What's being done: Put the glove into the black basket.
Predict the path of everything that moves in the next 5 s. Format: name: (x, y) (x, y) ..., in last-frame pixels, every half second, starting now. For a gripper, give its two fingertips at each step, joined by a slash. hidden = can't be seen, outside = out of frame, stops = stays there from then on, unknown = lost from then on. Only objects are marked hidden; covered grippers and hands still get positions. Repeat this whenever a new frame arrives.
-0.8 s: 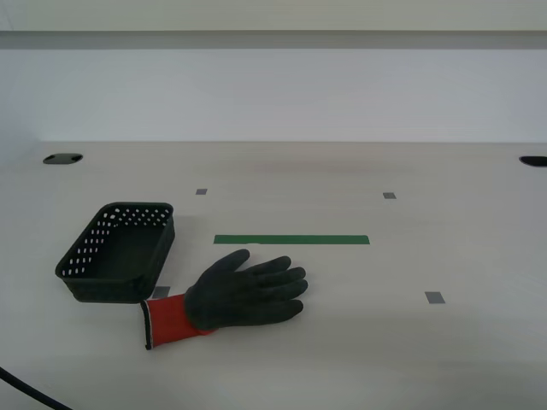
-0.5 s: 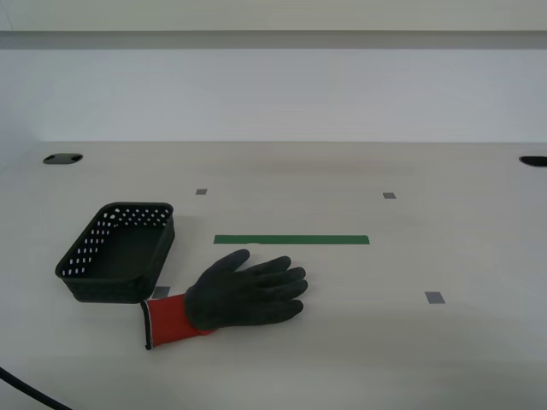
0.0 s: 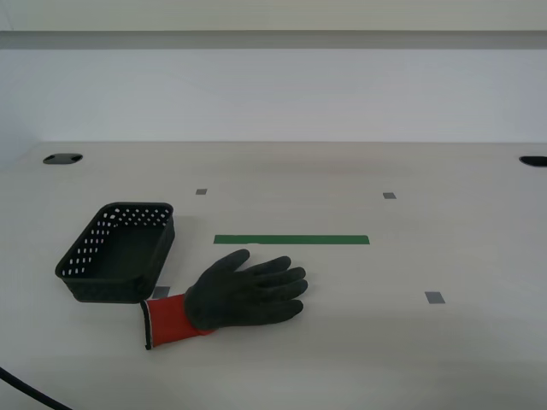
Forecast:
dark work glove with red cuff: (227, 299) (227, 299) (227, 299) (227, 299) (227, 299) (227, 299) (227, 299) (227, 299) (226, 299) (229, 296) (239, 272)
robot's left gripper: outside (63, 8)/(63, 8) (94, 68)/(94, 68) (149, 188)/(149, 188) (210, 229)/(210, 229) (267, 240)/(267, 240) (266, 281)/(266, 281) (280, 258)/(294, 272) (265, 274)/(280, 293) (270, 283)/(270, 284) (279, 243)/(279, 243)

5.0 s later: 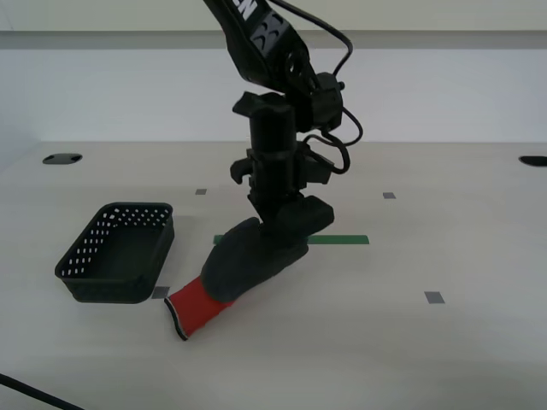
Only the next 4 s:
dark work glove with red cuff: (239, 270) (147, 188) (82, 157) (87, 221) (91, 246) (101, 254) (102, 259) stops
black perforated basket: (120, 252) (120, 252) (120, 252) (120, 252) (120, 252) (126, 244) stops
robot's left gripper: (279, 239)/(279, 239) (235, 132)/(236, 132) (110, 103)/(110, 103) (115, 208)/(115, 208) (129, 208)/(130, 209) (139, 223)/(139, 223) (116, 199)/(141, 207) (117, 139)/(125, 141) (120, 138)/(125, 140)

